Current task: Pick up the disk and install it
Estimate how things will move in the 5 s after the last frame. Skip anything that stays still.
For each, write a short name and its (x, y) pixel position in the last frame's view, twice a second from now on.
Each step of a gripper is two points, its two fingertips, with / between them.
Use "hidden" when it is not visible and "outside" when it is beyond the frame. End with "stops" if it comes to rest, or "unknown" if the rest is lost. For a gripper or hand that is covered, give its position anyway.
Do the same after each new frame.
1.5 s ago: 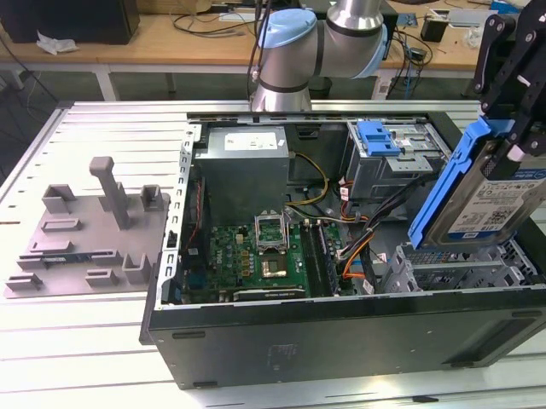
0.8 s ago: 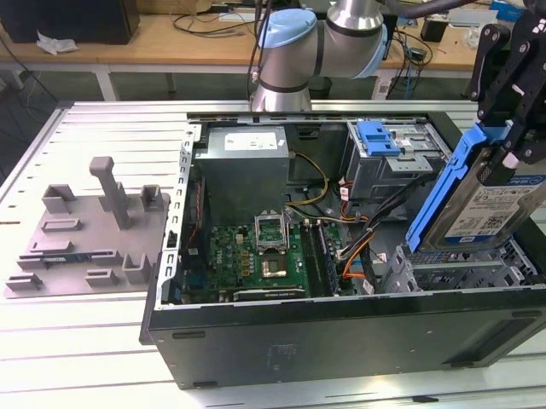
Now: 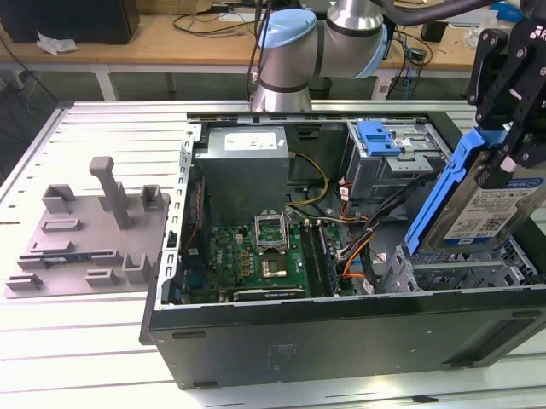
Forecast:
hard drive in blue caddy: (485, 198) (484, 199) (484, 201) (484, 202) (483, 203) (482, 204) (482, 206) (481, 207) (480, 209) (478, 211) (477, 213)
gripper: (471, 166)/(485, 186) (471, 166)/(486, 187) (471, 168)/(486, 189) (472, 169)/(486, 190) (471, 171)/(485, 191) (470, 172)/(484, 192) (469, 173)/(483, 194) (468, 175)/(482, 195) (467, 176)/(481, 197) (466, 179)/(479, 199) (465, 181)/(478, 201)

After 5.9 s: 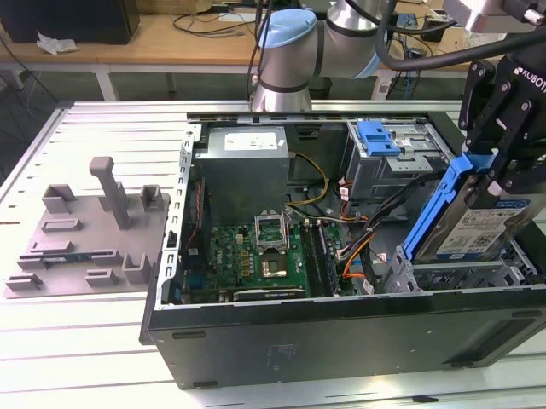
hard drive in blue caddy: (474, 216) (473, 218) (472, 220) (471, 222) (469, 225) (467, 227) (466, 230) (465, 231) (459, 239) (452, 251) (444, 263)
gripper: (462, 185)/(475, 205) (461, 187)/(473, 208) (460, 189)/(472, 210) (458, 192)/(470, 213) (456, 195)/(468, 215) (454, 198)/(466, 218) (452, 201)/(464, 221) (451, 203)/(463, 223) (450, 205)/(461, 225) (449, 206)/(460, 227) (446, 199)/(465, 234)

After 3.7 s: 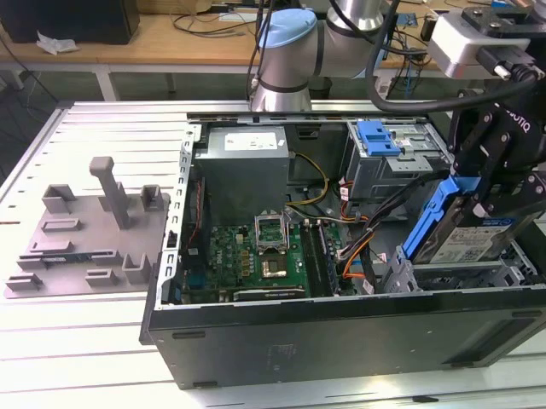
hard drive in blue caddy: (464, 232) (456, 244) (449, 256) (441, 268) (433, 279) stops
gripper: (451, 204)/(462, 224) (450, 206)/(461, 226) (446, 201)/(464, 233) (446, 199)/(465, 234) (446, 199)/(465, 234) (446, 199)/(465, 234) (446, 200)/(466, 235) (443, 197)/(464, 228) (435, 184)/(456, 209) (439, 187)/(463, 208) (444, 180)/(469, 199)

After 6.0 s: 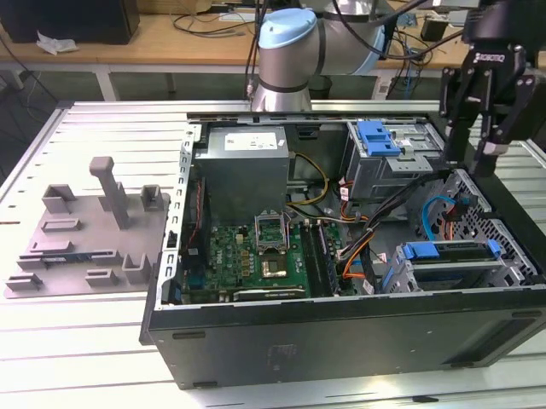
gripper: (453, 164)/(478, 178) (469, 163)/(495, 177) (488, 164)/(517, 177) (496, 167)/(526, 180) (490, 170)/(516, 183) (493, 171)/(517, 184) (496, 174)/(519, 186) (487, 177)/(507, 190) (480, 182)/(498, 194) (475, 184)/(492, 196) (467, 186)/(483, 198)

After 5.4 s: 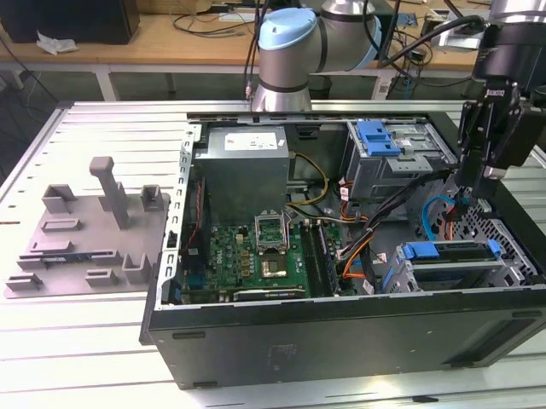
gripper: (463, 188)/(479, 199) (462, 189)/(477, 201) (462, 190)/(474, 199) (465, 192)/(473, 198) (465, 193)/(473, 199) (464, 194)/(472, 201) (463, 195)/(471, 202) (462, 196)/(470, 203) (464, 199)/(467, 201) stops

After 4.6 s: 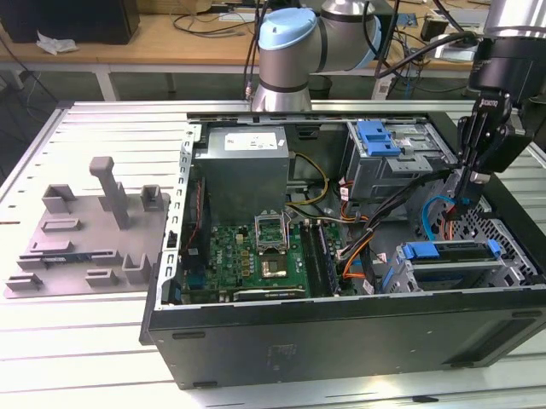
gripper: (464, 199)/(466, 201) (464, 198)/(466, 199) (466, 197)/(468, 199) (469, 202)/(471, 204) (469, 205)/(471, 207) (470, 207)/(472, 209) (472, 209)/(474, 212) (472, 210)/(474, 213) (471, 209)/(473, 212) (470, 213)/(472, 216) (472, 221)/(474, 224)

